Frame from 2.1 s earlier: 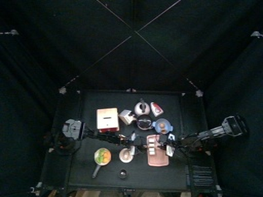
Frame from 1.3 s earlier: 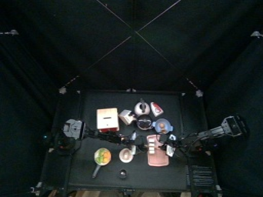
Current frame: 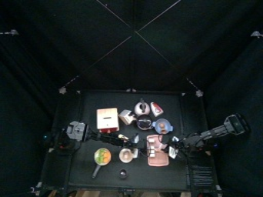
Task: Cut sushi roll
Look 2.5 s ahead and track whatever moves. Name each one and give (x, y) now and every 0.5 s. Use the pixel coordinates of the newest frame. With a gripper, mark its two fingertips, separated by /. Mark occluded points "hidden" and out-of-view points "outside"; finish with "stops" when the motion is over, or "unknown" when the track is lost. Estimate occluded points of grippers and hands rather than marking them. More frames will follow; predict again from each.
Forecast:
robot's right gripper: (166, 152)/(166, 150) (165, 151)/(166, 149) (166, 150)/(166, 148) (165, 149)/(166, 147) (164, 146)/(165, 145) (163, 145)/(164, 143)

